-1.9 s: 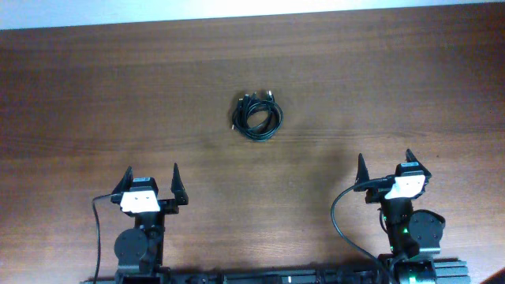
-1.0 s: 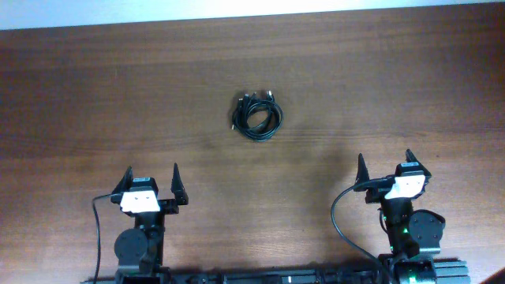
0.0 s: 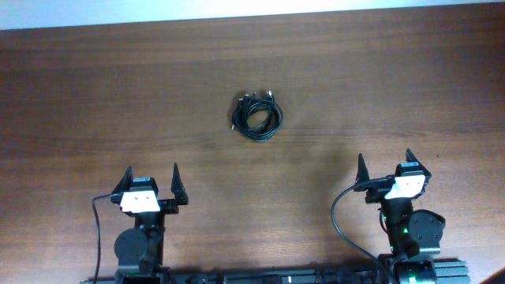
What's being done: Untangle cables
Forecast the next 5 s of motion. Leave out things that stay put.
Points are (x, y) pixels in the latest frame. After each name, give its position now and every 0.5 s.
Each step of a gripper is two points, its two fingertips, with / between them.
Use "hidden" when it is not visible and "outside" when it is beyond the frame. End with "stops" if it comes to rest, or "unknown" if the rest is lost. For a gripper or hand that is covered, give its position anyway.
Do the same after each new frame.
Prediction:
black cable with small plugs: (257, 118) (257, 118) (257, 118) (257, 118) (257, 118) (257, 118) (257, 118) (257, 118) (258, 118) (260, 121) (267, 105)
black cable with large plugs: (258, 118) (258, 118) (258, 118) (258, 118) (258, 118) (258, 118) (258, 118) (258, 118) (258, 118) (262, 122) (268, 118)
short black cable: (257, 118) (257, 118) (257, 118) (257, 118) (257, 118) (257, 118) (257, 118) (257, 118) (258, 118) (261, 123) (267, 125)
robot's left gripper: (131, 169)/(173, 165) (131, 169)/(173, 165) (130, 167)/(172, 163) (103, 156)/(157, 156) (99, 118)/(159, 128) (179, 91)/(214, 107) (189, 97)/(221, 98) (219, 117)/(242, 113) (238, 130)/(257, 125) (241, 126)/(241, 126) (249, 102)/(249, 102)
robot's right gripper: (362, 155)/(404, 152) (354, 157)/(393, 151) (337, 166)/(361, 155) (352, 165)/(384, 144) (362, 165)/(404, 149) (330, 145)/(358, 137) (277, 148)/(308, 145) (270, 138)/(301, 144) (279, 138)/(310, 147) (291, 140)/(322, 152) (273, 145)/(300, 152)

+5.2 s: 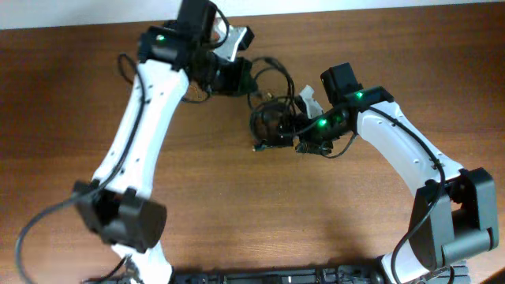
black cable with small plugs: (271, 93) (243, 82) (236, 81) (234, 82) (230, 80) (225, 78) (220, 76) (229, 20) (206, 8) (160, 12) (118, 29)
black cable with large plugs: (271, 114) (252, 104) (250, 105) (251, 108) (253, 107) (256, 104) (258, 102) (295, 110) (292, 120) (281, 122) (271, 126)
short black cable: (270, 125) (253, 119) (251, 120) (252, 124) (248, 127) (242, 129) (236, 131) (269, 115) (272, 119) (271, 120) (261, 119)
robot's left gripper: (254, 88)/(254, 88) (230, 66)/(230, 66) (231, 66)/(231, 66) (217, 66)/(217, 66) (196, 70)/(196, 70) (192, 75)/(192, 75) (167, 67)/(167, 67) outside outside outside outside
robot's right gripper: (269, 142)/(295, 148) (280, 133)/(280, 133) (271, 112)/(289, 120) (252, 116)/(269, 116) (249, 115)/(267, 116) (245, 124)/(246, 124) (272, 103)/(272, 103) (333, 121)/(333, 122) (334, 131)/(336, 131) (318, 126)/(352, 136) (317, 123)/(352, 134)

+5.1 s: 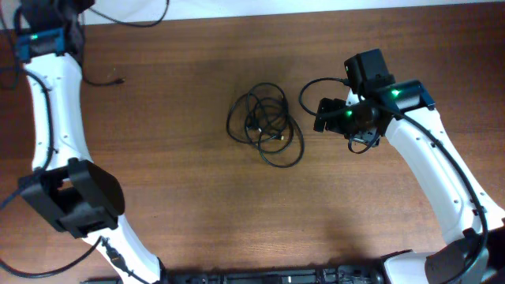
black cable with small plugs: (110, 33) (85, 54) (93, 62) (93, 62) (92, 62) (79, 48) (77, 45) (88, 60) stops
robot's left gripper: outside (22, 63)/(41, 42) (31, 83)/(51, 60) (80, 92)/(105, 78) (91, 97)/(99, 93) (78, 79)/(78, 79) (55, 66)/(60, 47) (71, 72)/(90, 48) (172, 66)/(182, 48) (238, 83)/(266, 94) (252, 85)/(260, 89)
robot's right gripper: (317, 123)/(352, 134) (316, 122)/(353, 133) (316, 122)/(353, 133) (334, 125)/(374, 132) stops

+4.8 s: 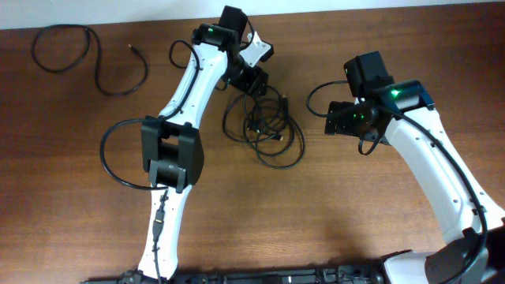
black cable with large plugs: (269, 127) (279, 126) (286, 76) (284, 62) (216, 72) (147, 83) (107, 93) (107, 103) (103, 117) (101, 134) (90, 150)
short black cable: (256, 119) (254, 118) (252, 114) (249, 110) stops
robot's left gripper: (248, 83)/(265, 91) (257, 86)/(257, 86) (265, 9)/(265, 9) outside outside outside outside outside outside outside/(8, 96) (93, 78)/(132, 70)

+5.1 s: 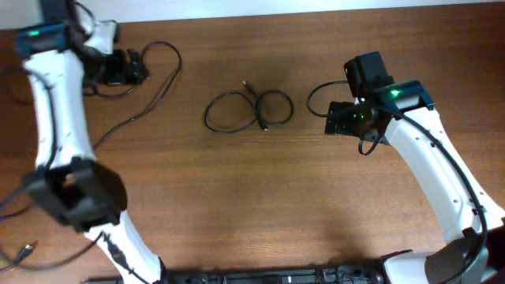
black cable with large plugs: (88, 153) (88, 153) (88, 153) (88, 154) (83, 148) (76, 140) (68, 133) (70, 136) (73, 142) (83, 149) (85, 154)
robot's left gripper: (108, 81)/(146, 78) (148, 95)/(177, 101) (150, 95)/(170, 99) (160, 102)/(163, 103) (158, 47)/(158, 47) outside (13, 68)/(13, 68) (30, 119)/(30, 119) (13, 115)/(13, 115) (15, 134)/(30, 105) (30, 148)/(53, 121)

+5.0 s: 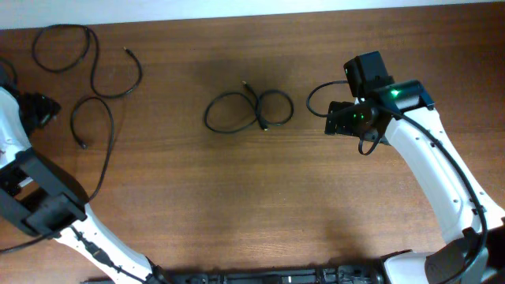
black cable with large plugs: (85, 154) (85, 154) (86, 154) (87, 146) (87, 135) (90, 135) (93, 134) (94, 134) (89, 136) (80, 143) (76, 145)
robot's left gripper: (30, 148)/(53, 121) (34, 155)/(57, 131) outside/(19, 122) (38, 150)/(38, 150) (23, 112)/(23, 111) (45, 102)/(54, 84) (81, 113)/(98, 103) (85, 122)/(96, 116) (86, 117)/(86, 117) (75, 144)/(75, 144) (71, 152)/(72, 138)

